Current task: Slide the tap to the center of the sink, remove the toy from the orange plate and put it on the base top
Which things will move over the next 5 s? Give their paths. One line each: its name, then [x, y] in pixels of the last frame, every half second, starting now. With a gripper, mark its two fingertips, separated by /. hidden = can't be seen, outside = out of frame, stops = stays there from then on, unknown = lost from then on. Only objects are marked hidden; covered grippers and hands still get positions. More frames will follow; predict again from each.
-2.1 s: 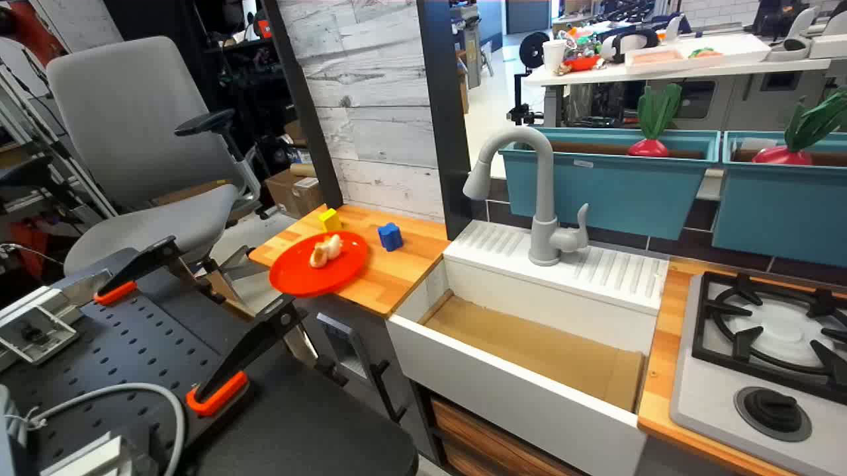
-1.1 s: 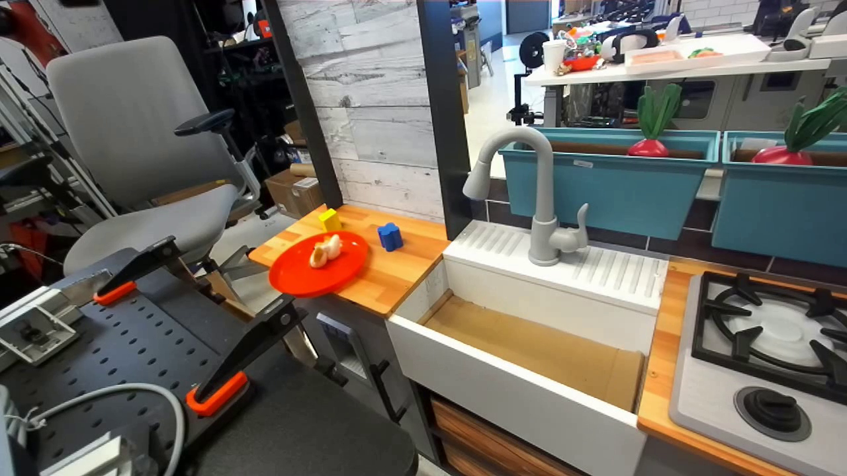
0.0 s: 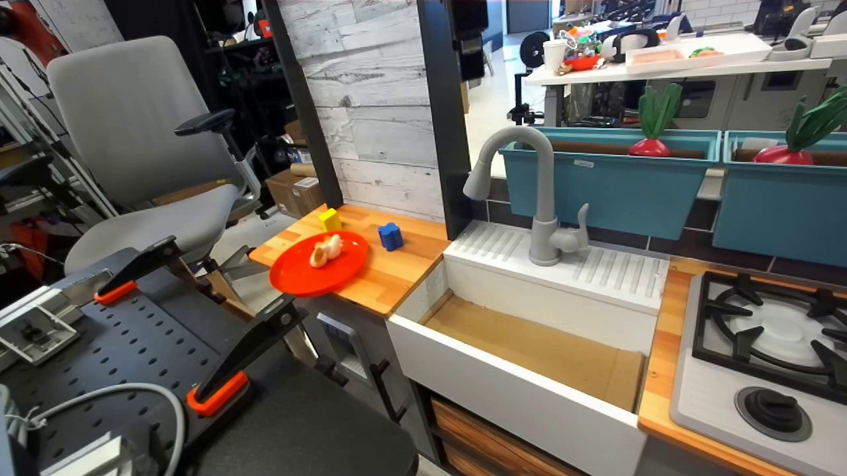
gray toy faucet: [527, 196] [527, 196] [527, 196] [528, 196] [529, 197] [534, 197] [537, 197] stops
gripper: [473, 77]/[463, 52] [504, 140]/[499, 111] [502, 168]/[498, 139] [499, 168]/[495, 155] [500, 163]/[496, 157] [513, 166]/[505, 161] [525, 168]/[513, 165] [535, 170]/[520, 168] [572, 173]/[524, 168] [583, 179]/[521, 168] [561, 150]/[502, 139]

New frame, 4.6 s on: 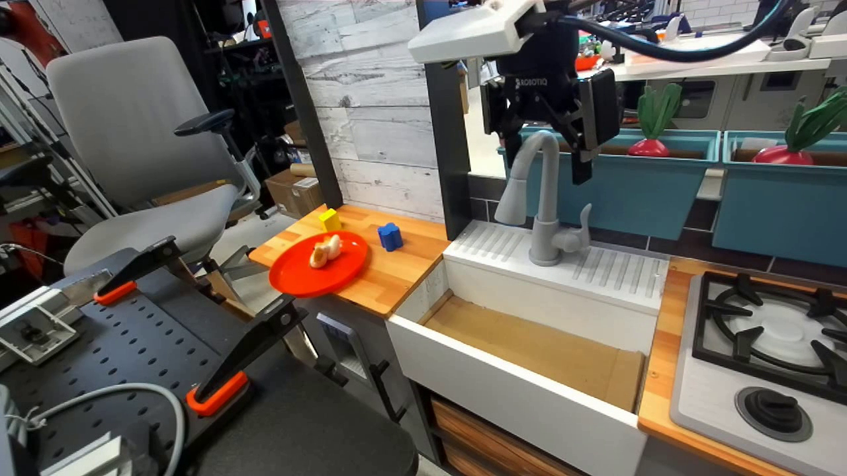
small beige plush toy: [326, 250] [326, 250] [326, 250] [326, 250] [326, 250] [326, 250] [326, 250] [326, 250] [324, 249] [325, 242] [341, 242]
gripper: [581, 181]/[520, 168] [548, 140]/[490, 130] [446, 151]/[401, 140] [433, 160]/[390, 148] [421, 178]/[379, 166] [371, 222]/[333, 213] [351, 244]/[315, 238] [350, 249]/[319, 245] [345, 252]/[333, 251] [341, 246]/[338, 246] [354, 232]/[350, 232]

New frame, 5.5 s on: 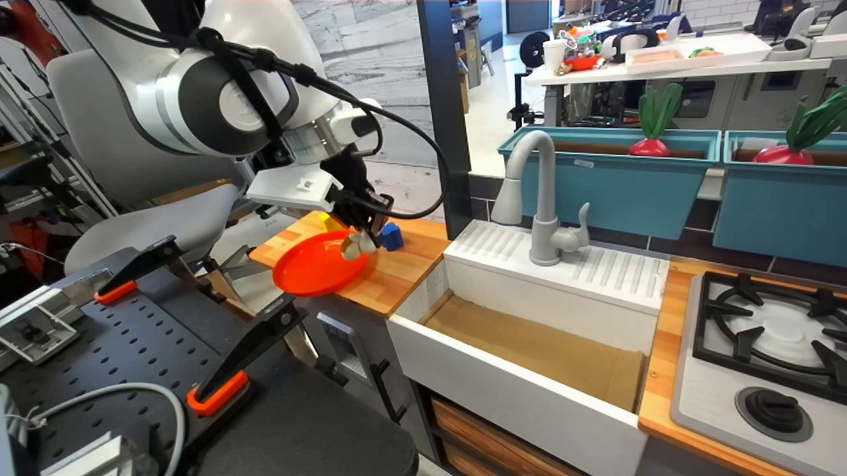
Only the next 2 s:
small beige plush toy: [359, 245] [372, 268] [378, 276] [383, 282] [386, 287]
gripper: [379, 244]/[375, 244] [394, 268]/[389, 267] [398, 277]/[394, 276] [411, 275]/[388, 270] [417, 271]/[374, 263]

